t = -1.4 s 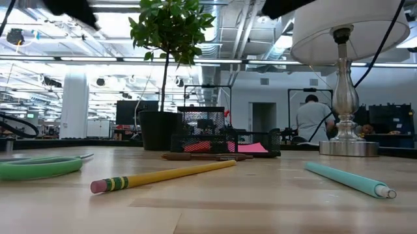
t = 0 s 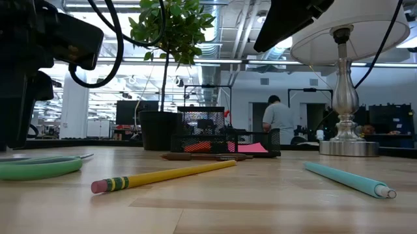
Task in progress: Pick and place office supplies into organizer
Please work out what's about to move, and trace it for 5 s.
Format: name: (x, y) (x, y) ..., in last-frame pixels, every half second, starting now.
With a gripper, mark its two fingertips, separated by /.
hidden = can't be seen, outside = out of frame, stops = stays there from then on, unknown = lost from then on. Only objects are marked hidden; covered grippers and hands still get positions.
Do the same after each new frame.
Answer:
green scissors: (40, 167) (56, 155) (71, 144) (94, 92) (134, 61) (164, 58) (175, 65) (180, 69) (180, 69) (179, 66) (179, 64)
robot's left gripper: (16, 148)/(9, 142) outside (1, 175)/outside (103, 79)/(103, 79) (123, 40)/(122, 39) (144, 59)/(144, 59) (160, 65)/(160, 64) (165, 75)/(166, 73) (165, 70)/(166, 69) (163, 68)/(164, 67) (163, 67)/(163, 66)
robot's right gripper: (257, 50)/(261, 50) (258, 51)/(262, 51) (255, 50)/(259, 50) (257, 53)/(260, 53) (259, 54)/(262, 55) (257, 55)/(261, 55) (257, 55)/(261, 55) (255, 56)/(259, 56) (230, 78)/(230, 76) outside outside

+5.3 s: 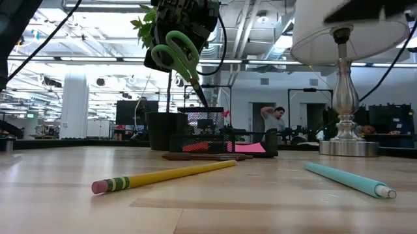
green scissors: (180, 64) (182, 61) (182, 61) (182, 61) (182, 61) (183, 61) (185, 62) (184, 72) (182, 82) (179, 89) (176, 88)
robot's left gripper: (163, 66)/(163, 65) (166, 64)/(166, 63) (166, 63)/(166, 62) (166, 63)/(166, 62) (166, 63)/(166, 62) (167, 65)/(168, 62) (173, 67)/(175, 61) outside outside outside outside
robot's right gripper: (324, 24)/(325, 24) (251, 34)/(251, 35) (223, 64)/(223, 64) (202, 44)/(203, 43) (175, 55)/(178, 50) (177, 59)/(178, 58) (178, 60)/(179, 59) (175, 48)/(176, 48) (175, 76)/(177, 76) (172, 78)/(175, 79) (167, 75)/(176, 76)

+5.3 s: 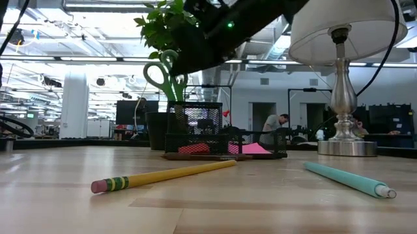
robot's left gripper: outside outside outside (131, 13)/(133, 10) (122, 35)/(127, 26) (68, 109)/(73, 101) (86, 137)/(94, 129) (132, 134)/(136, 130) (184, 141)/(184, 144) (179, 146)/(177, 154) (173, 160)/(173, 168)
robot's right gripper: (171, 73)/(182, 71) (241, 68)/(243, 65) (318, 54)/(320, 51) (359, 36)/(356, 40) (329, 65)/(329, 65) (307, 74)/(310, 75) (301, 71)/(304, 72) (299, 68)/(301, 71) (312, 57)/(312, 63) (311, 54)/(312, 61) (310, 52)/(311, 59)

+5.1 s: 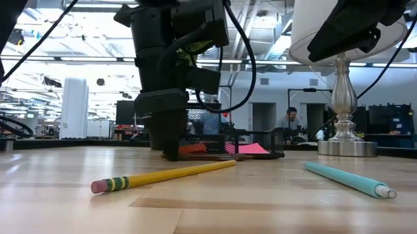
green scissors: hidden hidden (173, 90) (173, 90) (173, 90) (174, 90) (182, 91) (186, 91) stops
brown pen: (207, 157) (208, 157) (208, 67) (217, 33) (200, 53) (191, 78) (196, 86) (196, 99) (194, 114) (192, 127) (192, 127)
robot's left gripper: (174, 161)/(174, 168) (169, 168)/(169, 169) (169, 76)/(169, 77) (198, 19)/(197, 20) (194, 34)/(193, 35) (183, 57)/(182, 57) (189, 63)/(184, 66) (191, 61)/(186, 64) (205, 24)/(202, 29) (159, 5)/(158, 5) outside
robot's right gripper: (310, 52)/(311, 59) (310, 52)/(310, 59) (310, 52)/(310, 59) (302, 55)/(304, 62) (282, 54)/(286, 61) (269, 61)/(275, 67) (264, 67)/(270, 72) (261, 71)/(267, 75) stops

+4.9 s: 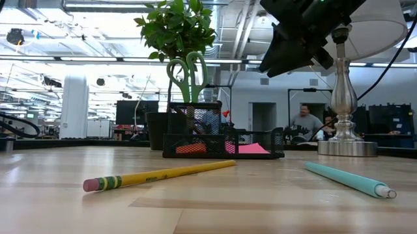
yellow pencil: (159, 175) (159, 175) (159, 175) (159, 175) (159, 175) (159, 175) (161, 175) (174, 174) (175, 171) (178, 103) (198, 45)
robot's left gripper: outside outside (86, 34)/(90, 29) (100, 51)/(110, 32) (149, 101)/(163, 90) (144, 128)/(158, 130) (143, 185)/(162, 191) (133, 195)/(143, 200) (135, 186)/(136, 187) (153, 74)/(154, 74) (161, 4)/(161, 4)
robot's right gripper: (260, 71)/(267, 76) (260, 71)/(267, 76) (260, 71)/(267, 75) (258, 69)/(265, 74) (256, 67)/(263, 72) (256, 66)/(263, 72) (254, 64)/(261, 70) stops

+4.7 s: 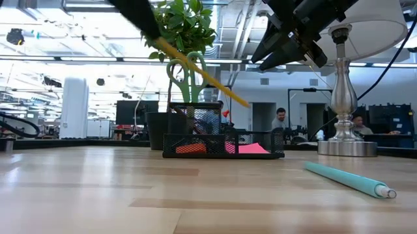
green scissors: (188, 89) (188, 89) (188, 89) (188, 89) (187, 89) (187, 89) (187, 89) (187, 89) (183, 89) (174, 91) (172, 91)
yellow pencil: (184, 60) (207, 35) (231, 11) (222, 15) (192, 37) (163, 60) (170, 68) (177, 76) (187, 118) (193, 125) (194, 127)
robot's left gripper: (155, 39)/(155, 39) (176, 5)/(177, 5) outside outside outside (143, 31)/(143, 31) (159, 48)/(159, 48) (172, 61)/(171, 61) (177, 76)/(174, 78) outside outside

